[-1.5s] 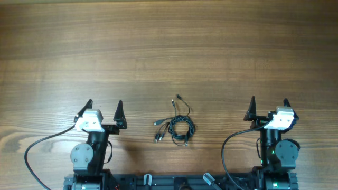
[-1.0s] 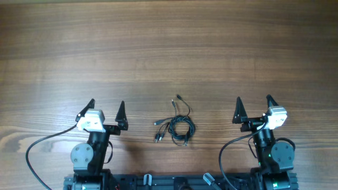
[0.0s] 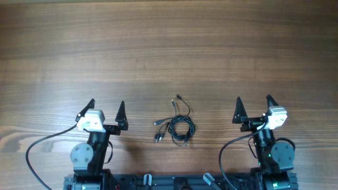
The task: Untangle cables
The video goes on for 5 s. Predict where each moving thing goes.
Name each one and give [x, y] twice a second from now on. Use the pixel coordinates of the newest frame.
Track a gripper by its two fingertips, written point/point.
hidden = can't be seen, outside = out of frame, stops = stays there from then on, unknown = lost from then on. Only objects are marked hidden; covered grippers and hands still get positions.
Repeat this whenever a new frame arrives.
robot's left gripper: [94, 100]/[122, 102] [94, 100]/[122, 102] [94, 100]/[122, 102] [94, 100]/[122, 102] [94, 99]/[122, 101] [94, 96]/[123, 99] [123, 86]/[148, 97] [155, 100]/[175, 120] [159, 114]/[178, 128] [159, 115]/[181, 127] [165, 111]/[186, 125]

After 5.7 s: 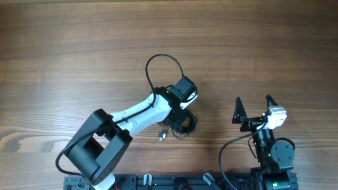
tangled black cable bundle: [181, 120] [196, 102] [214, 101] [205, 96] [210, 101] [208, 93] [201, 90] [206, 97] [207, 100] [219, 106] [217, 96]
robot's left gripper: [177, 115]/[177, 116] [189, 97]/[189, 97] [206, 95]/[207, 95] [200, 91]/[200, 92] [205, 94]/[205, 94] [204, 94]/[204, 94] [193, 86]/[193, 86] [198, 94]/[198, 95] [202, 90]/[202, 90] [214, 105]/[214, 105] [203, 90]/[203, 90]
robot's right gripper: [238, 97]/[267, 95] [238, 97]/[267, 95] [239, 97]/[267, 95] [227, 110]/[253, 95] [223, 98]/[247, 87] [236, 90]/[265, 86] [218, 104]/[243, 85] [228, 93]/[259, 77] [218, 105]/[244, 83] [230, 91]/[262, 76] [241, 84]/[276, 73]

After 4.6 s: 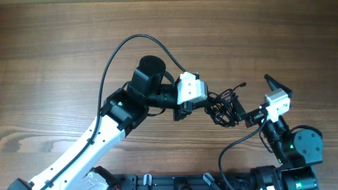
tangled black cable bundle: [222, 107] [216, 94] [209, 80] [207, 71] [222, 77] [230, 73] [236, 69] [234, 71] [220, 76] [191, 91] [204, 94]
robot's left gripper: [214, 103]/[214, 103] [200, 85]/[200, 85] [192, 69]/[193, 69] [192, 69]/[192, 69] [209, 77]/[210, 78] [192, 68]/[214, 75] [210, 79]/[225, 78] [217, 75]/[223, 75] [220, 73]/[221, 73] [183, 89]/[183, 89] [196, 91]/[196, 91]
robot's right gripper: [233, 89]/[266, 75] [233, 90]/[266, 76] [224, 97]/[247, 84] [224, 100]/[238, 85] [220, 87]/[221, 85] [229, 75]/[229, 75] [233, 72]/[233, 72] [232, 75]/[232, 74] [229, 78]/[229, 76] [214, 93]/[233, 79] [211, 105]/[219, 92]

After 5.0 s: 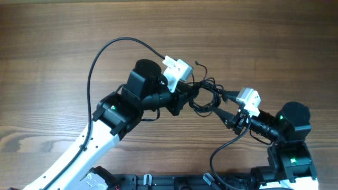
tangled black cable bundle: [204, 94] [207, 91] [210, 88] [205, 82] [193, 75] [204, 79] [214, 83] [211, 78] [206, 74] [201, 70] [217, 75]
robot's left gripper: [196, 91]/[196, 91] [202, 87]/[202, 87] [208, 82]/[208, 82] [195, 75]/[196, 75] [183, 70]/[183, 70] [196, 72]/[197, 72] [209, 79]/[209, 79] [202, 73]/[202, 73] [196, 70]/[196, 70] [186, 63]/[186, 63] [207, 71]/[208, 71]
robot's right gripper: [211, 105]/[219, 92] [212, 103]/[219, 92] [214, 100]/[218, 94] [215, 96]/[216, 96] [227, 84]/[237, 80] [212, 99]/[225, 84] [214, 97]/[217, 93] [220, 89]/[220, 89] [238, 85]/[238, 85] [237, 87]/[243, 91] [223, 85]/[226, 83]

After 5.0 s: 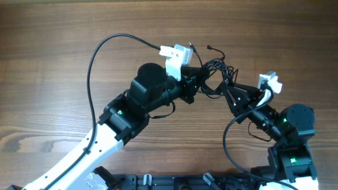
tangled black cable bundle: [217, 75] [213, 76] [212, 76] [211, 76] [211, 76] [211, 75] [212, 76] [212, 77] [211, 77] [202, 70] [192, 62]
robot's left gripper: [207, 71]/[208, 71] [200, 70]/[201, 70] [203, 71]/[203, 71] [206, 71]/[206, 71] [206, 71]/[207, 71] [204, 69]/[204, 69] [205, 70]/[205, 70] [205, 71]/[206, 71] [206, 72]/[206, 72] [191, 71]/[191, 71] [182, 65]/[182, 65]
robot's right gripper: [223, 85]/[226, 83] [223, 84]/[225, 83] [225, 83]/[225, 83] [224, 84]/[224, 83] [235, 84]/[235, 84] [223, 82]/[230, 78] [217, 90]/[222, 83] [217, 89]/[227, 78] [215, 91]/[219, 85] [224, 74]/[224, 74] [229, 77]/[229, 77]

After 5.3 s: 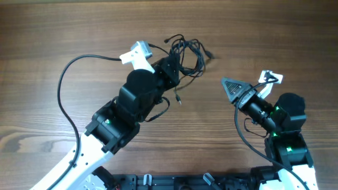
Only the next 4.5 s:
tangled black cable bundle: [187, 58] [201, 70] [209, 78] [215, 83] [217, 78] [215, 84] [215, 88] [215, 88] [215, 86] [215, 85]
robot's left gripper: [177, 56]/[177, 56] [193, 66]/[193, 66] [205, 78]/[205, 78] [188, 58]/[210, 76] [172, 70]/[191, 76] [175, 79]/[194, 88] [184, 86]/[200, 95] [174, 87]/[191, 95] [180, 81]/[197, 88] [202, 86]/[204, 86]
robot's right gripper: [223, 79]/[227, 83] [212, 85]/[226, 78] [207, 97]/[219, 77] [212, 89]/[213, 89] [215, 87]/[215, 87] [213, 93]/[213, 92] [213, 91]/[213, 91] [213, 91]/[213, 91] [213, 91]/[213, 91] [212, 96]/[212, 95]

